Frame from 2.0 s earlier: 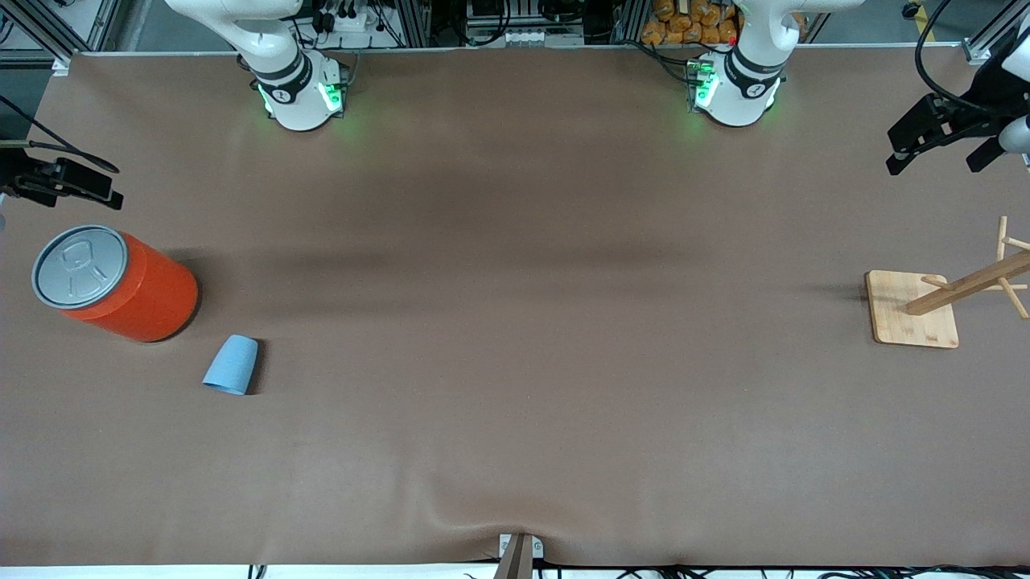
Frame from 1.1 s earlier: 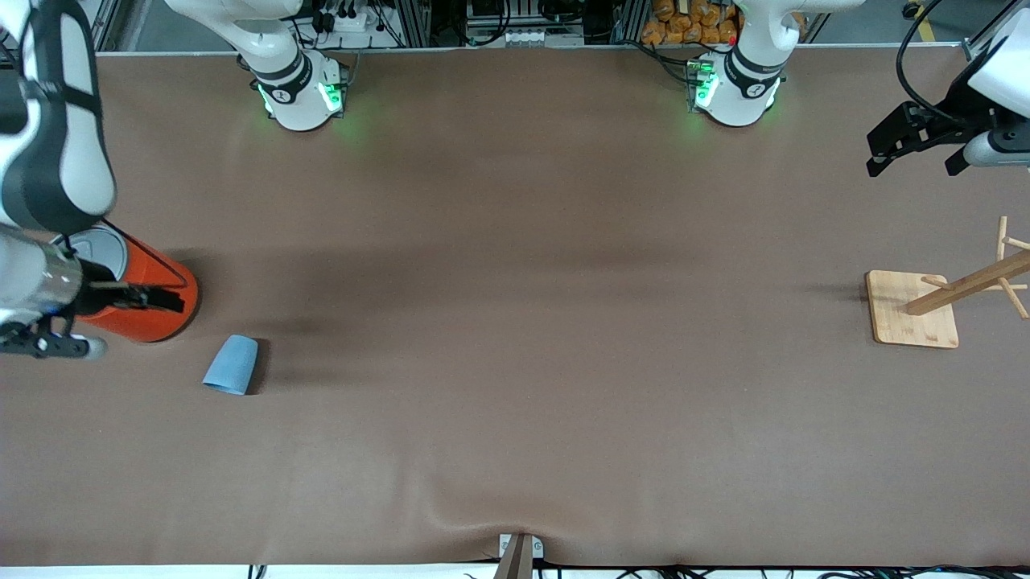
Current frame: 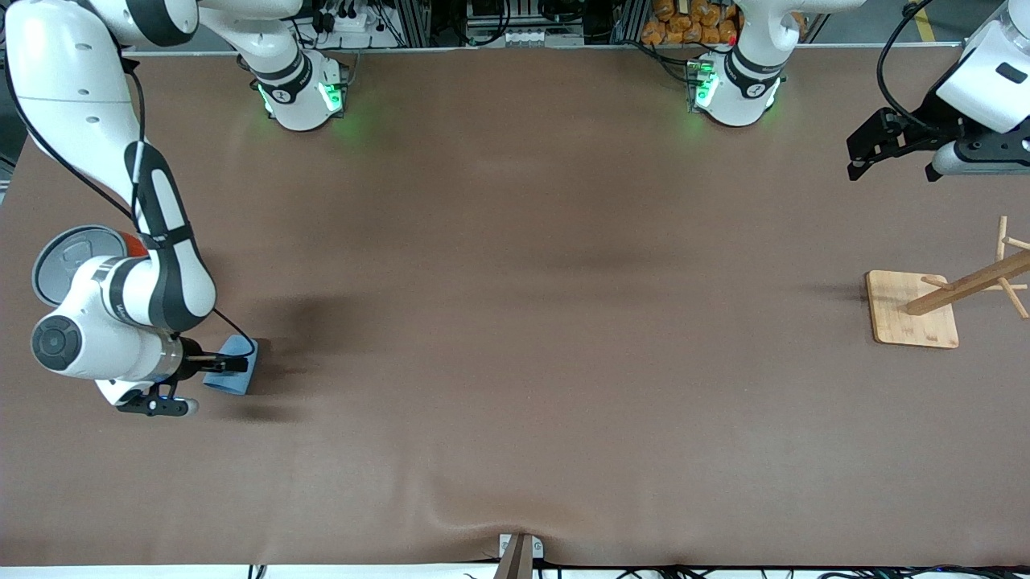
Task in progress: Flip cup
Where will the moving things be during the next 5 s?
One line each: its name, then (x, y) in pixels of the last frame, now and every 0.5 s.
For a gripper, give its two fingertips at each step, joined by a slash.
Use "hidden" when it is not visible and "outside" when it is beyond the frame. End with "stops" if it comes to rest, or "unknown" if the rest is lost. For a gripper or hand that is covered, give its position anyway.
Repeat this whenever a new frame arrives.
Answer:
light blue cup: (232, 365) (232, 365) (236, 368) (282, 366) hidden hidden hidden (504, 283) stops
robot's right gripper: (200, 364)/(242, 367) (218, 363)/(253, 365) (221, 369)/(254, 363) (246, 376)/(275, 353) (384, 341)/(397, 306) (480, 291)/(481, 255) (496, 293)/(494, 259) (495, 304)/(493, 263) (474, 299)/(483, 256) (378, 318)/(416, 281) (183, 308)/(241, 282)

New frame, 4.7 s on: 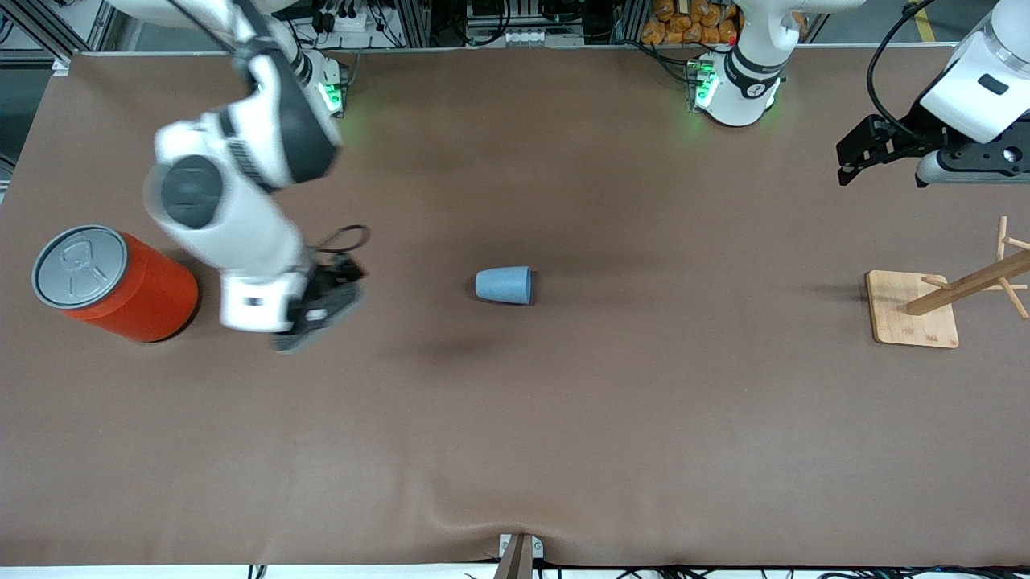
robot's left gripper: (843, 180)/(914, 182) (843, 180)/(914, 182) (841, 180)/(912, 181) (841, 179)/(913, 181) (846, 179)/(918, 180) (856, 169)/(930, 170) (860, 149)/(934, 150) (861, 157)/(935, 158) (816, 176)/(880, 183) (677, 254)/(722, 264) (583, 284)/(620, 288)
robot's right gripper: (304, 326)/(350, 293) (127, 285)/(189, 263) (77, 213)/(141, 205) (43, 198)/(106, 196) (34, 179)/(98, 182) (24, 177)/(90, 180) (33, 182)/(99, 184) (26, 213)/(93, 215) stops

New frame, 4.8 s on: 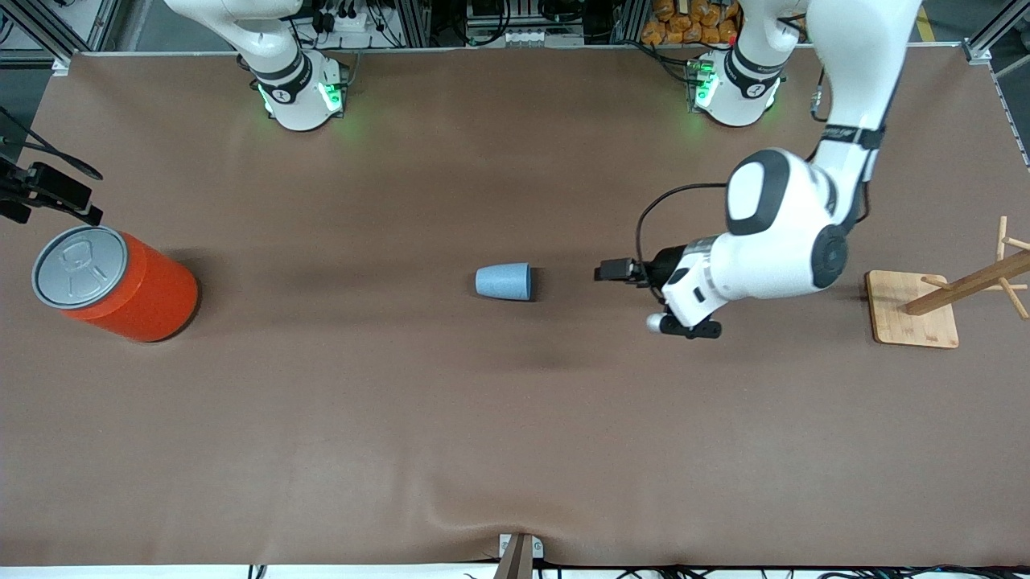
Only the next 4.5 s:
light blue cup: (504, 283) (504, 283) (504, 283) (504, 283) (505, 286) (538, 307) (640, 338) (730, 341) (743, 337) (755, 333)
robot's left gripper: (598, 274)/(638, 280) (556, 294)/(584, 295) (529, 290)/(548, 291) (514, 282)/(530, 282) (499, 279)/(506, 278) (516, 304)/(517, 304) (636, 343)/(638, 343) (732, 343)/(734, 342) (737, 347)/(749, 343) (762, 343)/(809, 330)
robot's right gripper: (31, 217)/(97, 219) (31, 217)/(97, 219) (31, 217)/(97, 219) (34, 218)/(101, 219) (35, 218)/(101, 219) (44, 221)/(110, 222) (45, 222)/(111, 223) (37, 196)/(103, 199) (16, 195)/(84, 199) (27, 191)/(93, 195)

